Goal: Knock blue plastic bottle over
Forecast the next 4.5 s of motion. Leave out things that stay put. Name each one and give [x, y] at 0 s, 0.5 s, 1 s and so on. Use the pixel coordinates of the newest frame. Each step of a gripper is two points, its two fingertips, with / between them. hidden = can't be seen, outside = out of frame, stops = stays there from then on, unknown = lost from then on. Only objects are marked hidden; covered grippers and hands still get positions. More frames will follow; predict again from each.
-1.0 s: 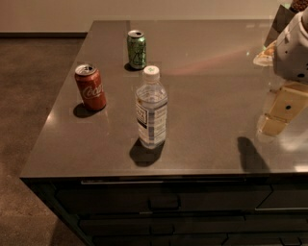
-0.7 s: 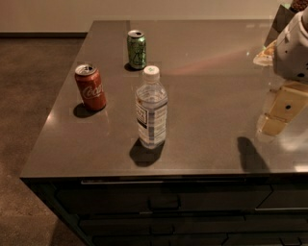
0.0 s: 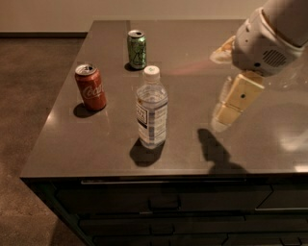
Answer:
clear plastic bottle with blue label: [152, 110] [152, 110] [152, 110] [153, 105] [160, 97] [166, 87] [171, 76] [175, 69] [176, 69] [175, 74]
robot gripper: [217, 128]/[212, 58] [176, 126]/[174, 61] [146, 124]/[147, 69] [141, 113]/[149, 77] [149, 102]/[157, 75] [153, 93]/[160, 69] [158, 84]/[164, 63] [161, 78]/[167, 59] [162, 79]/[167, 61] [161, 83]/[166, 65]

